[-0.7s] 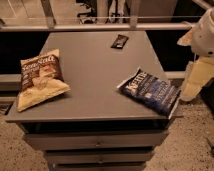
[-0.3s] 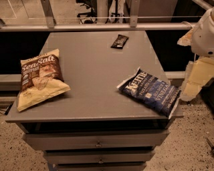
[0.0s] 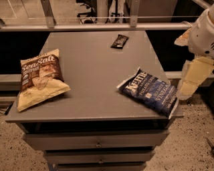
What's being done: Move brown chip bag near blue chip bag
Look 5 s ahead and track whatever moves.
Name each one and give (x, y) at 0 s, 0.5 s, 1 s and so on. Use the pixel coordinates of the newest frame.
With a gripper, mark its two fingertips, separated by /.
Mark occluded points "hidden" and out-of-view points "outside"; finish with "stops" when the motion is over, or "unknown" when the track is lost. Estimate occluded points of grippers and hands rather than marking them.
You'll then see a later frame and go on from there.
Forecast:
brown chip bag: (42, 79) (42, 79) (42, 79) (42, 79) (42, 79) (42, 79) (42, 79) (42, 79) (42, 79) (42, 78) (55, 70)
robot gripper: (182, 98)/(176, 42) (151, 90)/(148, 41) (122, 85)/(124, 40) (98, 82)/(104, 39) (85, 80)/(93, 40) (72, 79)/(83, 41) (60, 82)/(73, 46) (50, 85)/(65, 53) (47, 85)/(58, 63) (46, 83)/(51, 72) (59, 71)/(61, 66)

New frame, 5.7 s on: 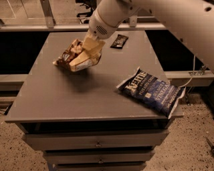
brown chip bag: (80, 56) (100, 53) (121, 50) (127, 50) (132, 50) (137, 51) (139, 53) (142, 55) (143, 58) stops
robot gripper: (83, 52)/(84, 48) (106, 49)/(107, 45) (130, 45)/(130, 41) (137, 46)/(136, 42) (144, 46)/(143, 42) (150, 47)/(149, 43) (154, 49)/(153, 45) (159, 52)/(157, 47) (162, 58)/(159, 51) (170, 70)/(151, 41) (177, 72)/(153, 34)

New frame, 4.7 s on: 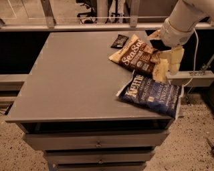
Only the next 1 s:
robot gripper: (173, 73)/(148, 38) (180, 68)/(161, 27) (190, 57)/(185, 7)

